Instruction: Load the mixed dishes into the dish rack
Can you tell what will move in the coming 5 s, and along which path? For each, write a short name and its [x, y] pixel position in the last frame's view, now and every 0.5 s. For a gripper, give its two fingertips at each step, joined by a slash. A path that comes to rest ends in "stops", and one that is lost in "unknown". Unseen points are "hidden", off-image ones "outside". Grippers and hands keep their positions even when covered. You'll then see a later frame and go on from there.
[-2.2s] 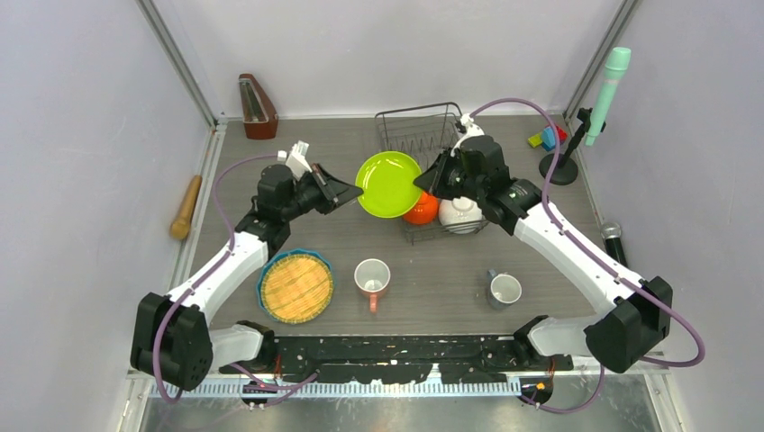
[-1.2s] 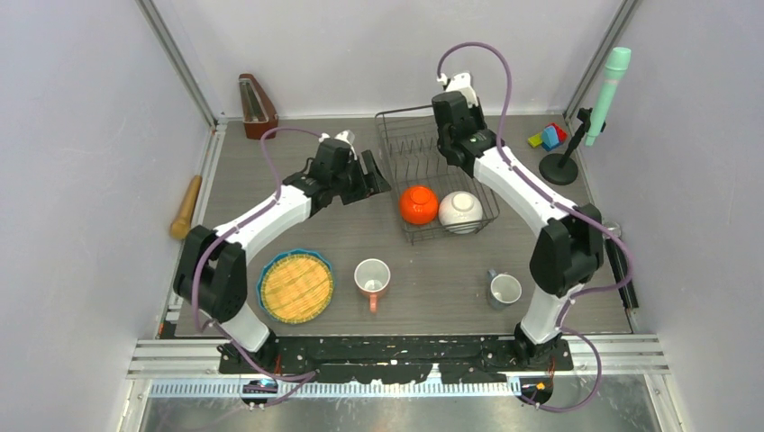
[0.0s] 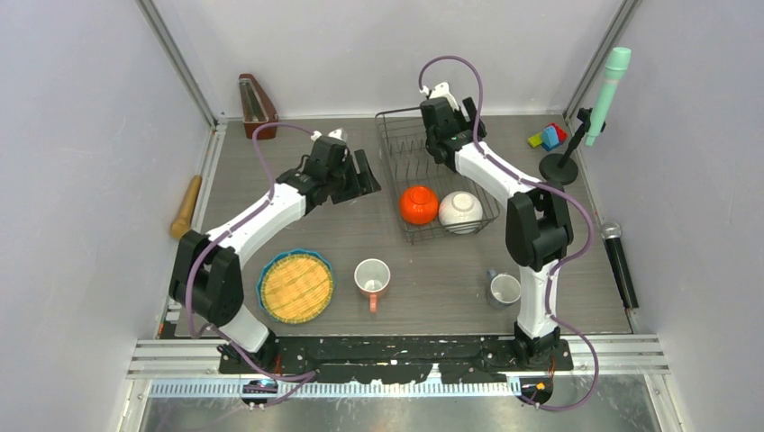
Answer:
yellow woven plate: [296, 288] [296, 288] [307, 270] [318, 252] [329, 235] [323, 246] [324, 246] [334, 239] [329, 238] [317, 210] [319, 174]
blue dotted plate: [295, 283] [295, 283] [305, 271] [315, 259] [325, 246] [327, 243] [327, 243] [339, 236] stops
robot's left gripper: [356, 194]/[378, 186] [315, 215]/[342, 208] [296, 270]/[324, 260] [317, 278]/[327, 271] [339, 225]/[346, 219] [309, 240]/[326, 232] [288, 270]/[306, 256] [309, 259]/[313, 256] [302, 243]/[304, 241] [288, 219]/[290, 218] [296, 180]/[297, 178]
robot's right gripper: [456, 135]/[483, 125] [439, 128]/[474, 122] [406, 185]/[435, 179] [409, 201]/[437, 194] [412, 201]/[440, 195] [387, 198]/[413, 194] [342, 218]/[369, 214] [344, 221]/[371, 216] [347, 218]/[374, 214] [356, 179]/[382, 179] [366, 158]/[387, 167]

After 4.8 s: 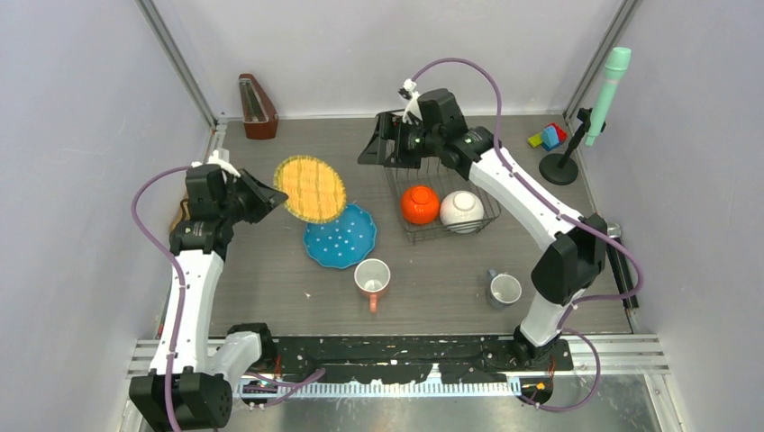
yellow woven plate: [309, 189] [328, 161] [331, 158] [371, 158] [449, 126] hidden hidden [452, 143] stops
robot's left gripper: [283, 196]/[285, 195] [298, 174]/[299, 172] [299, 172]/[300, 170] [295, 196]/[306, 180] [284, 228]/[307, 208] [283, 232]/[308, 214] [284, 233]/[309, 215] [285, 234]/[309, 216] [286, 239]/[311, 221] [294, 256]/[320, 239] [301, 262]/[321, 251]
robot's right gripper: [361, 160]/[385, 163] [365, 159]/[380, 168] [361, 158]/[364, 160] [390, 157]/[391, 157] [470, 121]/[471, 121] [467, 122]/[469, 121] [456, 128]/[457, 127] [458, 132]/[459, 132] [446, 133]/[472, 127] [440, 134]/[471, 127] [422, 144]/[457, 139]

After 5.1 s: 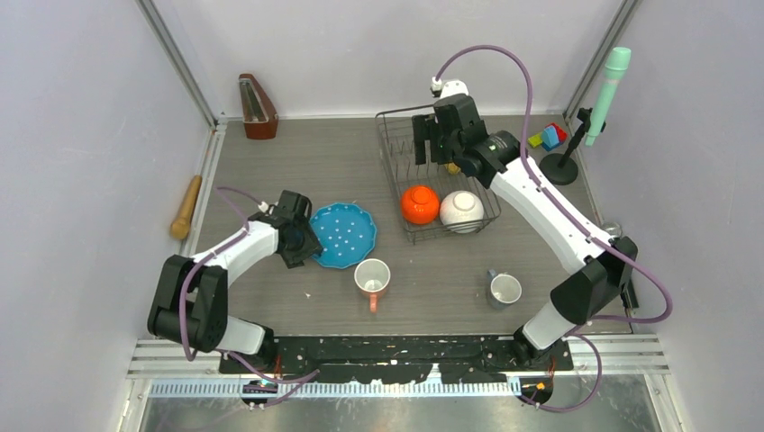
blue dotted plate: [341, 235] [345, 235] [340, 233] [321, 220] [315, 206] [319, 194] [346, 176] [406, 138] [448, 126] [447, 133] [445, 138]
robot's left gripper: [303, 262]/[318, 253] [322, 248]/[323, 247] [299, 241]/[300, 240] [286, 233]/[287, 232] [283, 223]/[284, 222] [287, 212]/[287, 211] [283, 213]/[294, 193] [299, 217]/[313, 202] [319, 226]/[337, 215] [326, 231]/[345, 220] [328, 233]/[347, 222]
robot's right gripper: [421, 150]/[455, 145] [408, 163]/[438, 161] [369, 194]/[395, 191] [345, 201]/[374, 198] [339, 189]/[366, 193] [346, 193]/[348, 194] [369, 177]/[375, 180] [431, 129]/[439, 128] [465, 119]/[473, 116] [456, 123]/[463, 120] [451, 125]/[458, 123]

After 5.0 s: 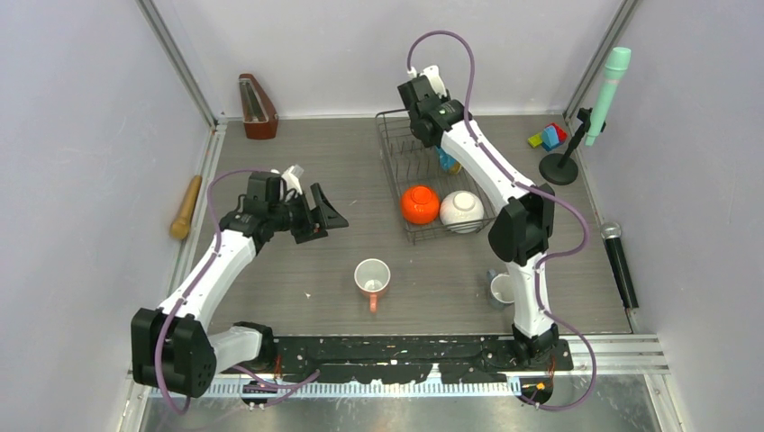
pink mug: [372, 280] [372, 280] [372, 280] [372, 280] [372, 280] [370, 275] [364, 264] [360, 201] [378, 169] [413, 162] [456, 162]
robot's left gripper: [328, 233]/[347, 223] [330, 235]/[350, 225] [331, 239]/[351, 229] [338, 255]/[361, 252] [344, 272]/[365, 276] [355, 277]/[364, 277] [351, 267]/[352, 267] [347, 194]/[348, 194] [368, 169]/[368, 168] [368, 169]/[370, 164] [379, 199]/[393, 189]
robot's right gripper: [451, 126]/[458, 124] [452, 138]/[459, 136] [441, 127]/[474, 121] [438, 146]/[475, 145] [454, 181]/[490, 182] [458, 202]/[493, 205] [433, 215]/[460, 221] [391, 210]/[404, 220] [375, 185]/[382, 195] [371, 183]/[372, 185] [451, 180]/[456, 182]

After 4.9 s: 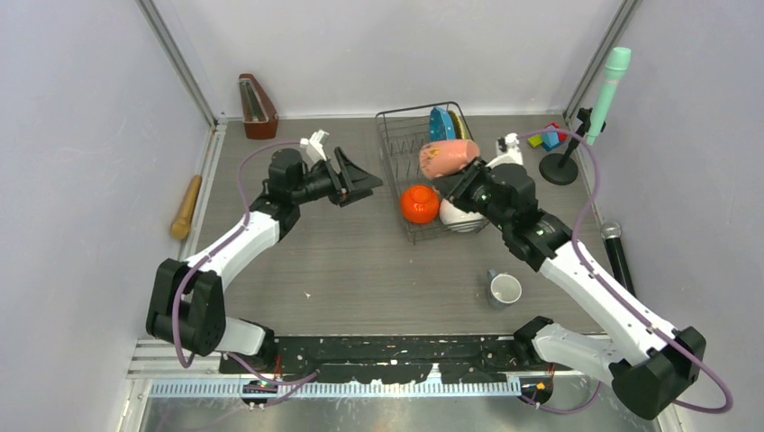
lime green plate: [458, 144] [458, 144] [458, 144] hidden hidden [446, 175] stops
yellow woven plate: [452, 143] [452, 143] [452, 143] hidden hidden [442, 177] stops
blue dotted plate: [443, 142] [443, 142] [441, 146] [429, 171] [430, 177] stops
pink mug: [449, 161] [481, 167] [481, 168] [431, 157] [399, 155] [386, 156] [385, 157] [382, 159] [382, 161] hidden hidden
wire dish rack: [436, 171] [436, 171] [434, 175] [423, 200] stops
orange bowl: [419, 205] [419, 205] [417, 210] [405, 237] [407, 243] stops
white bowl: [461, 211] [461, 211] [459, 216] [449, 243] stops
robot's left gripper: [373, 192]/[382, 182] [382, 200]/[403, 192] [390, 203]/[391, 203] [380, 237]/[381, 237] [364, 251]/[388, 245] [336, 242]/[359, 234] [327, 245]/[349, 237] [326, 245]/[348, 237] [327, 247]/[348, 239] stops
robot's right gripper: [435, 181]/[439, 183] [477, 190]/[483, 192] [475, 192]/[481, 193] [430, 182]/[436, 182] [402, 178]/[407, 176] [391, 174]/[396, 172] [391, 167]/[396, 166] [386, 170]/[391, 169] [384, 170]/[389, 170] [383, 173]/[388, 172] [383, 176]/[389, 176]

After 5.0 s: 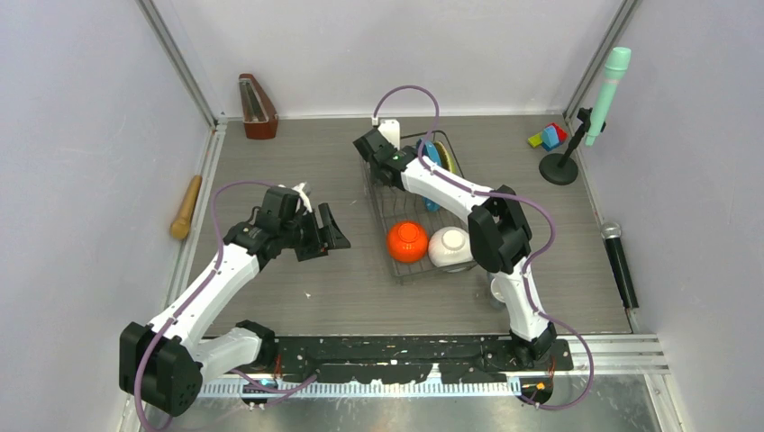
grey mug: [504, 289] [504, 289] [504, 289] [504, 289] [504, 289] [504, 289] [504, 289] [504, 289] [504, 289] [505, 286] [518, 257]
white bowl: [450, 248] [452, 249] [454, 251] [451, 251] [451, 251] [451, 251] [451, 251] [443, 251] [434, 252] stops
robot's left gripper: [328, 252]/[349, 244] [329, 251]/[350, 243] [329, 252]/[350, 243] [329, 252]/[350, 243] [332, 250]/[352, 242] [356, 251]/[378, 243] [378, 234]/[383, 232] [369, 225]/[370, 225] [354, 223]/[362, 219] [344, 216]/[355, 212] [355, 214]/[376, 208]
robot's right gripper: [384, 176]/[389, 176] [383, 184]/[388, 184] [380, 186]/[391, 185] [376, 184]/[398, 182] [377, 174]/[401, 171] [440, 194]/[467, 193] [508, 252]/[524, 260] [504, 282]/[518, 295] [500, 269]/[512, 281] [498, 275]/[503, 280] [518, 238]/[518, 238]

